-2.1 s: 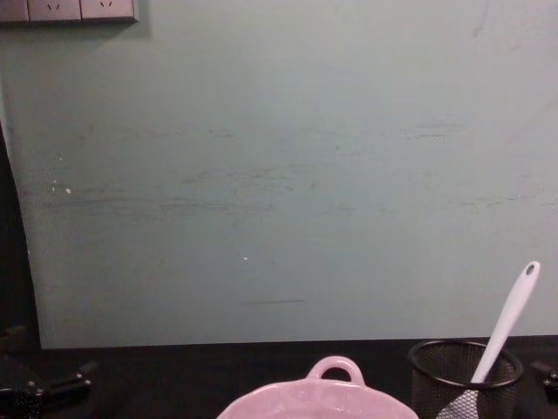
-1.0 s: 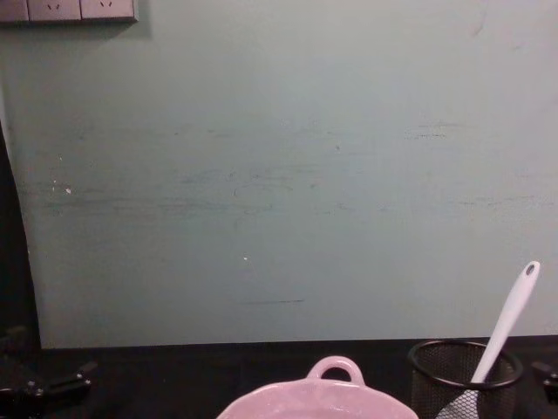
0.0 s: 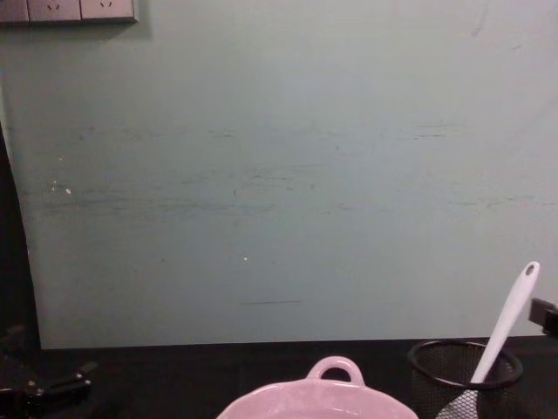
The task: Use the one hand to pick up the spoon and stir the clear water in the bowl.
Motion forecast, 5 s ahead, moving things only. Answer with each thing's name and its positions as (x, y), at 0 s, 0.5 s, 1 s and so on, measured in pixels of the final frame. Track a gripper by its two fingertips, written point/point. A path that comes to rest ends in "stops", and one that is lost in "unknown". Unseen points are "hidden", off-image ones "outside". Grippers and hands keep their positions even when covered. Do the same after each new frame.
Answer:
white silicone spatula: (487, 363) (487, 363) (487, 363) (487, 362) (489, 361) (485, 325) (476, 266) (460, 237) (442, 234) (424, 231) (384, 253)
robot's right gripper: (537, 309)/outside (495, 278)/(553, 294) (484, 269)/(531, 297) (494, 278)/(517, 295) (505, 279)/(512, 284) (491, 233)/(499, 235) (467, 170)/(476, 170) (445, 119)/(453, 118) (444, 119)/(452, 119) (439, 121)/(448, 121) (327, 152)/(335, 152)

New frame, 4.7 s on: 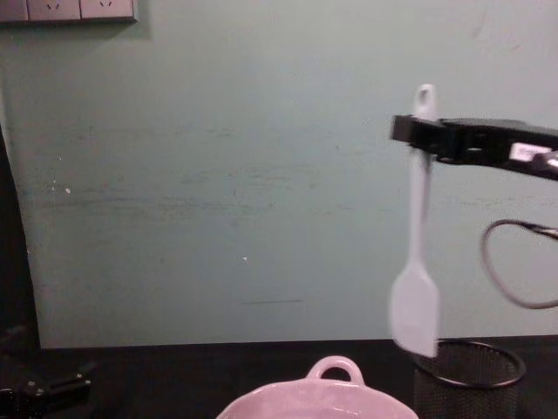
white silicone spatula: (417, 230) (362, 269) (307, 309) (253, 349) (303, 341) (342, 339) (323, 356) (250, 351) (265, 337) (267, 345) (269, 352)
robot's right gripper: (398, 127)/(406, 126) (295, 183)/(304, 182) (251, 248)/(260, 245) (231, 254)/(240, 252) (281, 234)/(289, 233) (328, 241)/(337, 239) (298, 258)/(307, 255) (228, 253)/(237, 251) (242, 242)/(251, 239) (314, 236)/(322, 233) (319, 241)/(328, 238)

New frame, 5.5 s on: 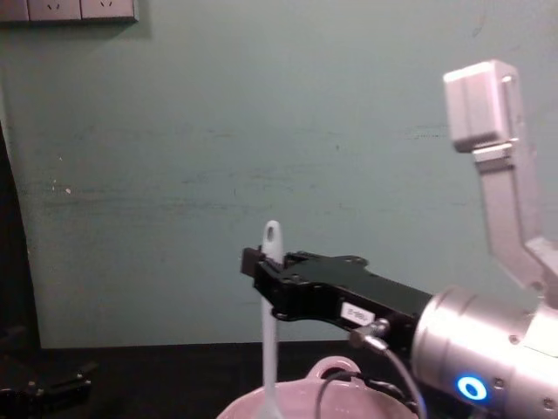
white silicone spatula: (270, 360) (296, 349) (322, 338) (339, 335) (295, 360) (260, 354) (284, 334) (281, 339) (267, 350) (254, 361) (283, 357)
robot's right gripper: (251, 258)/(260, 255) (239, 240)/(248, 238) (289, 233)/(298, 231) (321, 240)/(329, 237) (275, 262)/(285, 259) (231, 258)/(240, 255) (261, 238)/(270, 236) (311, 238)/(320, 236) (301, 252)/(310, 250) (235, 269)/(245, 266) (244, 256)/(254, 253)

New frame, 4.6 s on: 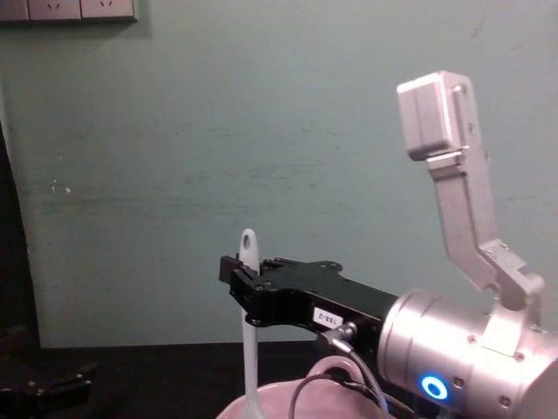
white silicone spatula: (251, 363) (291, 355) (330, 347) (302, 358) (273, 369) (264, 356) (287, 343) (317, 331) (333, 275) (337, 223) (395, 193)
robot's right gripper: (228, 266)/(238, 263) (254, 254)/(263, 251) (310, 256)/(318, 253) (316, 265)/(325, 263) (252, 281)/(262, 278) (230, 259)/(240, 256) (278, 253)/(287, 250) (307, 239)/(316, 237) (326, 171)/(335, 171) (329, 111)/(339, 111) (384, 78)/(393, 79)

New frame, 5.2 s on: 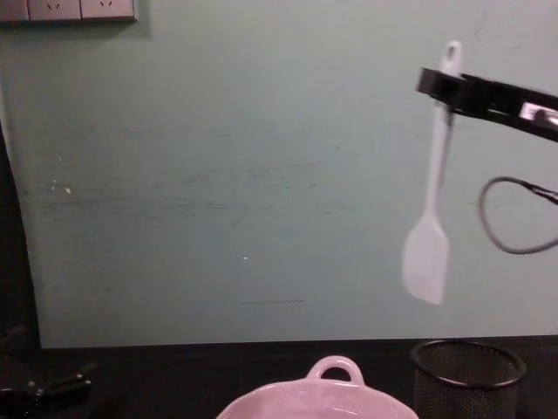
white silicone spatula: (434, 181) (468, 266) (457, 325) (454, 347) (466, 356) (478, 361) stops
robot's right gripper: (431, 82)/(440, 83) (466, 174)/(475, 175) (455, 237)/(463, 239) (453, 265)/(461, 267) (464, 234)/(497, 241) (520, 205)/outside (556, 295)/outside (525, 334)/outside (505, 341)/outside (511, 346)/outside (510, 345)/outside

